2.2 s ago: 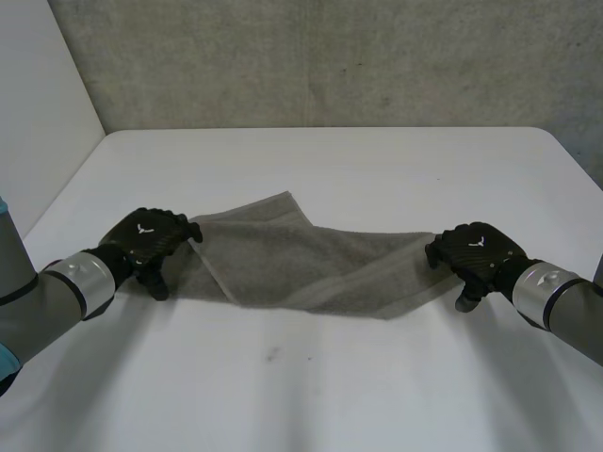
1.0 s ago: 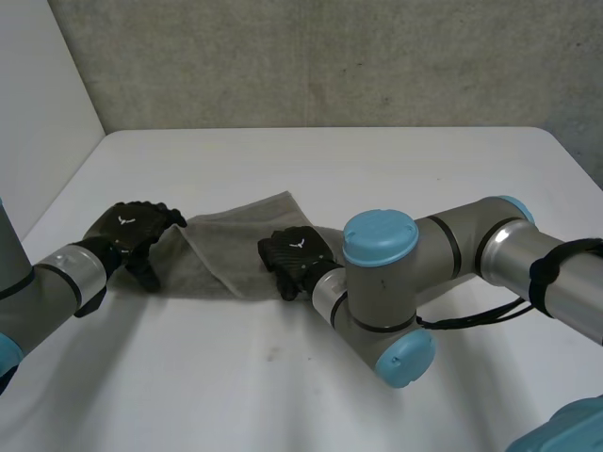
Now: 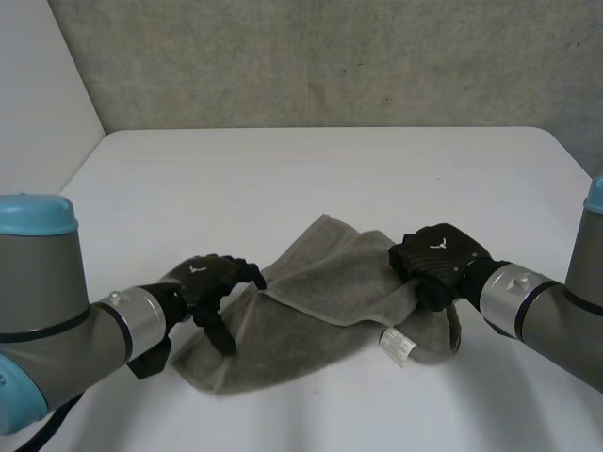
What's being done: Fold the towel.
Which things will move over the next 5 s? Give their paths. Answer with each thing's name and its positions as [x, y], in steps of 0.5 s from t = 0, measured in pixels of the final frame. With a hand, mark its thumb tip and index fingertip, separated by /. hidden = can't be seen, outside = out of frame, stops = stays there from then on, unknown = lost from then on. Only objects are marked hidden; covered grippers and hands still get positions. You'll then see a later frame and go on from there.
gray towel: [323, 307] [323, 308] [324, 308] [326, 308] [333, 226] [337, 171] [327, 224] [323, 255] [331, 253] [338, 251] [353, 250]
left robot hand: [230, 351]/[263, 286] [213, 387]/[237, 327] [208, 404]/[226, 355] [217, 392]/[234, 370] [191, 250]/[203, 231] [172, 154]/[182, 138] [185, 241]/[197, 227] [195, 298]/[207, 280] [200, 308]/[213, 280] [206, 318]/[218, 281] [197, 308]/[211, 272]
right robot hand: [429, 303]/[401, 276] [427, 307]/[400, 279] [426, 310]/[399, 282] [426, 312]/[399, 283] [412, 210]/[385, 181] [399, 150]/[371, 117] [390, 261]/[357, 208] [393, 319]/[360, 259] [415, 296]/[388, 250] [436, 273]/[416, 241] [472, 241]/[451, 210]

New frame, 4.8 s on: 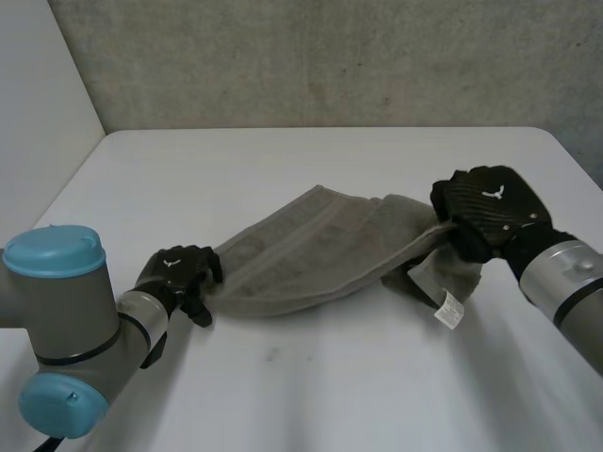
gray towel: [345, 251] [366, 247] [334, 199] [332, 218] [291, 112] [303, 231] [304, 231] [307, 234] [307, 234] [306, 232] [303, 224]
left robot hand: [205, 323]/[220, 281] [185, 285]/[198, 259] [106, 166]/[122, 123] [148, 141]/[161, 112] [108, 70]/[120, 57] [147, 229]/[156, 212] [145, 232]/[154, 214] [145, 233]/[154, 214] [145, 235]/[154, 217] [145, 238]/[154, 219] [140, 232]/[150, 213]
right robot hand: [462, 251]/[442, 220] [487, 227]/[465, 195] [531, 128]/[504, 98] [466, 113]/[440, 88] [434, 79]/[414, 56] [406, 294]/[378, 271] [437, 296]/[409, 236] [461, 310]/[452, 243] [446, 314]/[449, 240] [463, 293]/[477, 233] [462, 245]/[479, 221]

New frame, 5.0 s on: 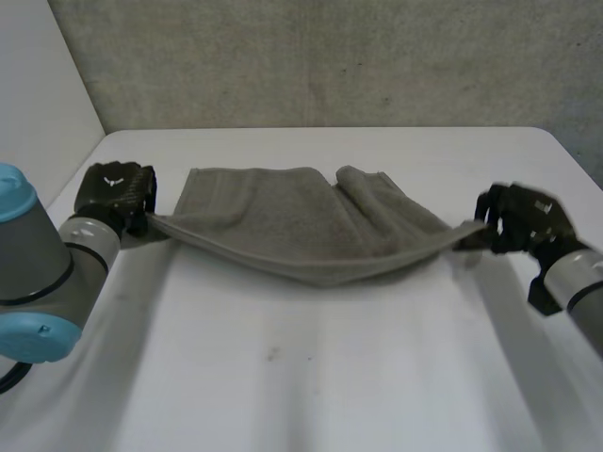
gray towel: [303, 224] [325, 202] [327, 225] [329, 249] [327, 259] [325, 260] [325, 259] [325, 258] [326, 264] [326, 271] [325, 277]
left robot hand: [140, 232]/[150, 213] [90, 226]/[106, 188] [131, 225]/[145, 193] [171, 224]/[184, 197] [176, 215]/[195, 161] [170, 219]/[191, 148] [163, 233]/[181, 157] [156, 247]/[171, 166] stops
right robot hand: [462, 245]/[479, 221] [569, 162]/[541, 128] [530, 188]/[503, 157] [491, 214]/[465, 185] [494, 199]/[463, 150] [503, 212]/[472, 158] [508, 249]/[483, 208] [513, 286]/[494, 257] [428, 308]/[403, 279] [321, 326]/[286, 295] [247, 325]/[203, 281]

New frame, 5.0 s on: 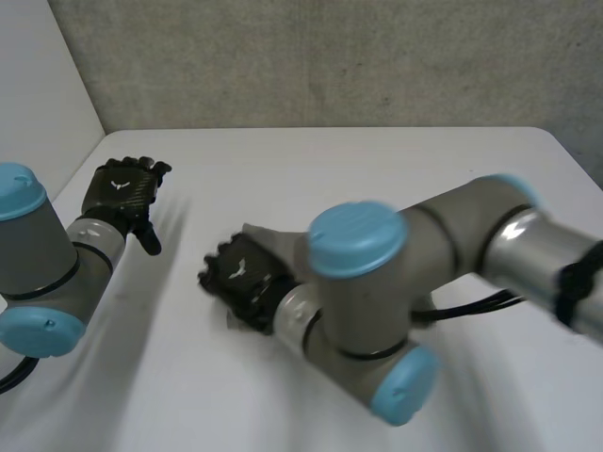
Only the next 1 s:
gray towel: [325, 277] [324, 277] [287, 266]
left robot hand: [155, 251]/[169, 169] [175, 257]/[193, 172] [169, 224]/[181, 131]
right robot hand: [247, 325]/[203, 281] [428, 323]/[398, 277] [257, 288]/[229, 256]

